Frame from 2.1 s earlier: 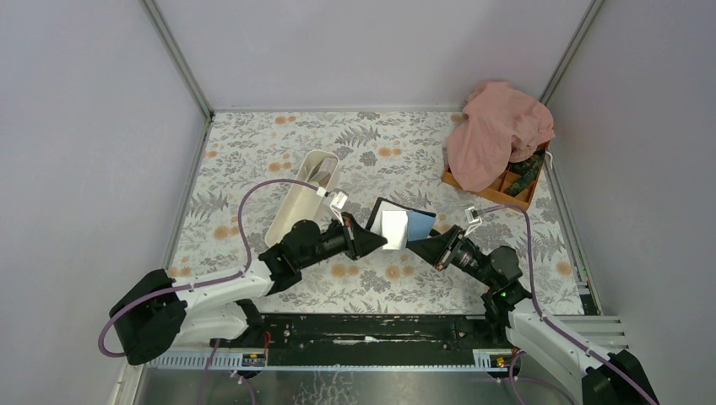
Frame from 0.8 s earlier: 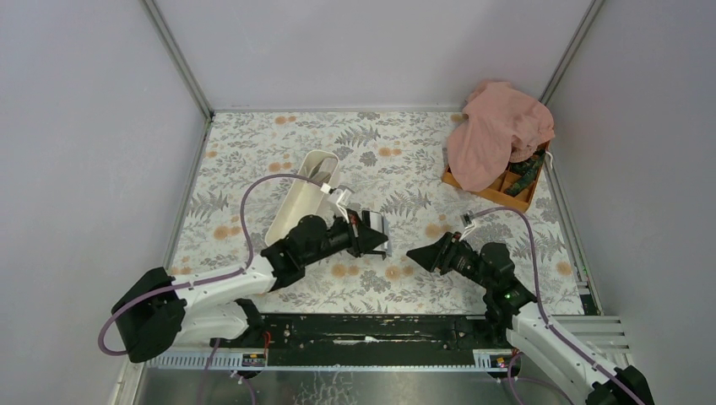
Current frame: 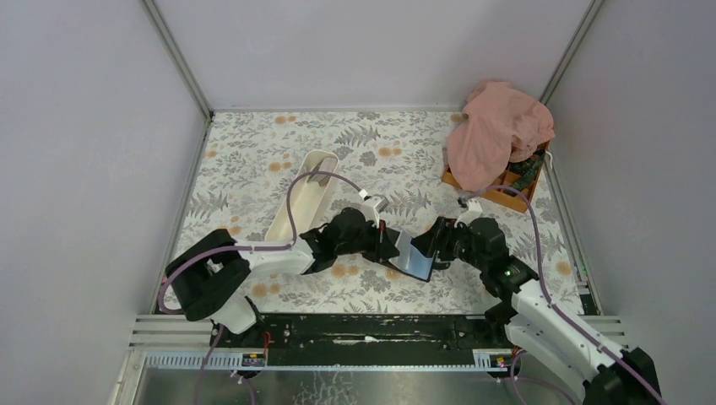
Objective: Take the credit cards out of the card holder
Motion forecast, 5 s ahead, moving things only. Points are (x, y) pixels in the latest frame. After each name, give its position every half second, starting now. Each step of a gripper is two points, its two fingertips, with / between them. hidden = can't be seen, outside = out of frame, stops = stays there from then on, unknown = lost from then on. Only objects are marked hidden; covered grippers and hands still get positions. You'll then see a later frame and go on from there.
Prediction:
robot's right gripper: (412, 241)/(428, 240) (398, 241)/(416, 237) (401, 248)/(413, 245) (399, 246)/(415, 243) (405, 246)/(408, 245) (409, 247)/(409, 247) (415, 252)/(415, 252) (415, 254)/(415, 254) (416, 259)/(427, 258) stops

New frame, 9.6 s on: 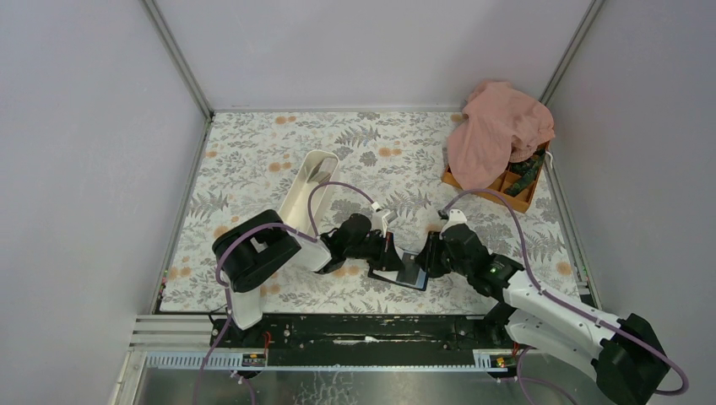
black card holder with blue sleeves: (399, 269) (399, 269) (399, 269) (399, 269) (395, 270) (389, 271) (384, 270) (383, 269) (385, 266) (384, 270) (380, 272)
robot's left gripper: (405, 268)/(406, 269) (405, 268)/(406, 269) (405, 268)/(406, 269) (405, 268)/(406, 269) (406, 268)/(407, 268) (401, 269)/(402, 270) (386, 264)/(387, 265) (375, 269)/(376, 269) (379, 268)/(380, 268) (378, 270)/(378, 271) (374, 273)/(375, 273)
robot's right gripper: (416, 259)/(424, 258) (412, 263)/(421, 262) (413, 265)/(422, 264) (412, 268)/(421, 267) (405, 265)/(415, 265) (400, 268)/(408, 268) (398, 265)/(406, 265) (394, 265)/(402, 265) (382, 256)/(389, 256) (369, 263)/(376, 262) (366, 262)/(374, 259)

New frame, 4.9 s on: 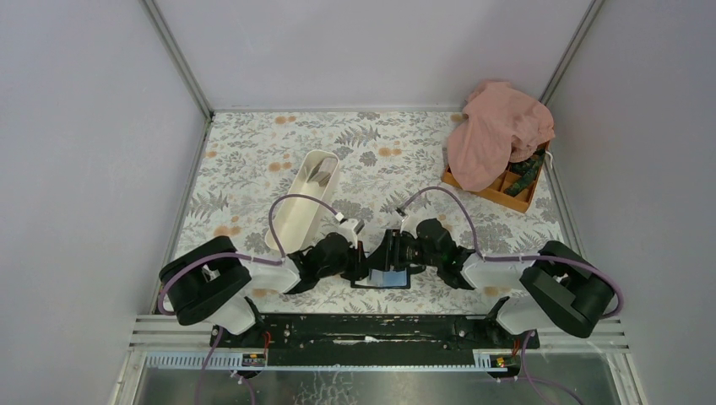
black card holder with blue sleeves: (380, 272) (379, 273) (378, 274) (378, 274) (380, 273) (383, 272) (388, 270) (392, 271) (397, 272) (399, 275) (401, 278)
robot's left gripper: (373, 273)/(374, 273) (375, 272)/(376, 273) (359, 269)/(360, 269) (354, 284)/(355, 284) (358, 289)/(358, 289) (360, 283)/(360, 283) (367, 287)/(367, 287) (373, 286)/(373, 286) stops
robot's right gripper: (364, 264)/(371, 262) (378, 258)/(387, 256) (386, 267)/(389, 267) (384, 266)/(388, 266) (384, 268)/(388, 268) (385, 269)/(388, 269) (386, 271)/(390, 271) (391, 277)/(395, 276) (390, 279)/(394, 279) stops

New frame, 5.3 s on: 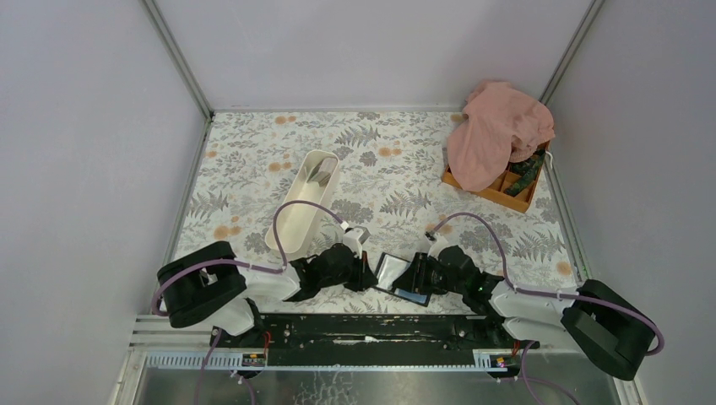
black card holder with blue sleeves: (403, 280) (406, 280) (406, 280) (405, 277) (406, 277) (404, 274) (398, 262) (390, 252) stops
robot's right gripper: (393, 284)/(398, 283) (389, 286)/(402, 286) (392, 285)/(407, 286) (383, 278)/(397, 280) (387, 278)/(398, 279) (387, 280)/(398, 281) (381, 269)/(390, 270) stops

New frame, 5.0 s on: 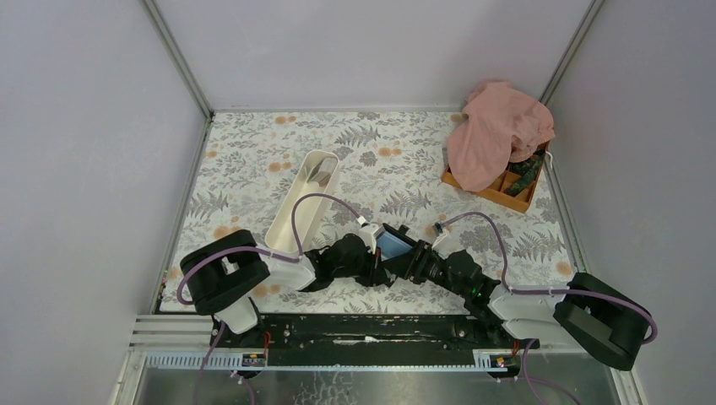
black card holder with blue sleeves: (389, 253) (390, 253) (390, 254) (391, 256) (392, 256) (392, 255) (395, 256) (399, 257) (403, 261) stops
robot's right gripper: (383, 264)/(389, 264) (386, 263)/(388, 264) (388, 264)/(389, 264) (392, 269)/(394, 269) (396, 267)/(398, 267) (395, 268)/(396, 268) (396, 269)/(397, 268) (400, 270)/(401, 269) (405, 271)/(406, 270) stops

